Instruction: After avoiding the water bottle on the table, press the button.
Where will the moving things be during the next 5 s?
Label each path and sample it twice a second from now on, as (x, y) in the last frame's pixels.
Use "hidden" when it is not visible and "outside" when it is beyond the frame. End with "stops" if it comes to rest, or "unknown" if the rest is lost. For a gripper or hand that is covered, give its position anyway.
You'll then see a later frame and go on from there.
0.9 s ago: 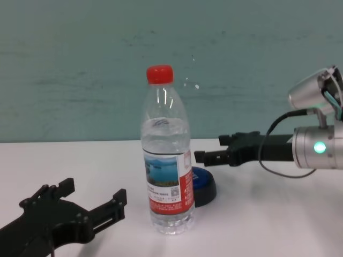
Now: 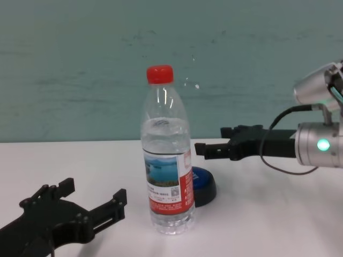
robot's right gripper: (213, 130) (227, 113) (243, 94) (257, 85) (271, 88) (275, 101) (266, 125) (262, 136) (266, 144) (270, 150) (270, 154)

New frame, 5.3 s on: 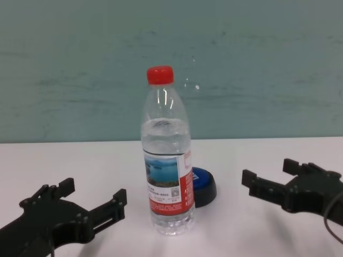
robot's right gripper: (273, 160) (263, 168) (254, 174) (255, 169) (253, 170) (253, 170) (253, 170) (244, 171) (245, 171) (252, 174) (247, 177)

